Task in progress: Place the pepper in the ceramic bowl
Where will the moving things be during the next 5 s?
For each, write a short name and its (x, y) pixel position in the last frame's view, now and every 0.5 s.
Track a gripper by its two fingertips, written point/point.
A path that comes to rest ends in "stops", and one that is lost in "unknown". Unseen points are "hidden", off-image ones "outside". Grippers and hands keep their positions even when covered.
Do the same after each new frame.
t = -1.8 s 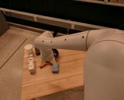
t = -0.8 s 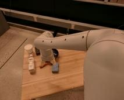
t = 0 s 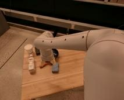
robot's right gripper: (43, 66)/(55, 65) (43, 66)/(55, 64) (42, 57)/(54, 59) (42, 57)/(53, 60) (42, 57)/(53, 60) (40, 61)/(52, 61) (36, 69)/(48, 64) (36, 72)/(47, 64) (36, 69)/(46, 61) (36, 69)/(46, 61) (37, 71)/(43, 60)

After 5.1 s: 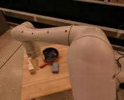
robot's right gripper: (37, 71)/(42, 60) (37, 72)/(39, 61) (37, 69)/(36, 58) (37, 67)/(33, 57) (42, 72)/(38, 62) (44, 71)/(41, 61) (47, 66)/(43, 56) (45, 66)/(40, 57) (45, 66)/(40, 57) (43, 68)/(36, 61) (43, 67)/(37, 61)

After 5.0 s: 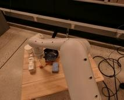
red chili pepper: (46, 64) (46, 64) (46, 64) (46, 64) (46, 65) (46, 65) (44, 63) (40, 57) (44, 50) (46, 48) (52, 44)
black ceramic bowl: (50, 55) (50, 55) (50, 55) (50, 55) (50, 55) (50, 55) (49, 55) (50, 53) stops
robot's right gripper: (43, 67)/(37, 61) (43, 66)/(37, 60) (42, 69)/(36, 63) (44, 69)/(39, 63) (44, 69)/(40, 64) (43, 68)/(41, 66) (40, 65)/(40, 65) (35, 58)/(35, 57) (41, 50)/(41, 50) (41, 50)/(41, 49) (48, 45)/(47, 44)

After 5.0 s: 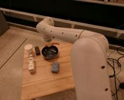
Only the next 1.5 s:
red chili pepper: (52, 44) (52, 44) (52, 46) (51, 48)
robot's right gripper: (48, 45)/(47, 44) (48, 45)/(47, 45) (49, 47)/(49, 46) (46, 49)/(46, 49)

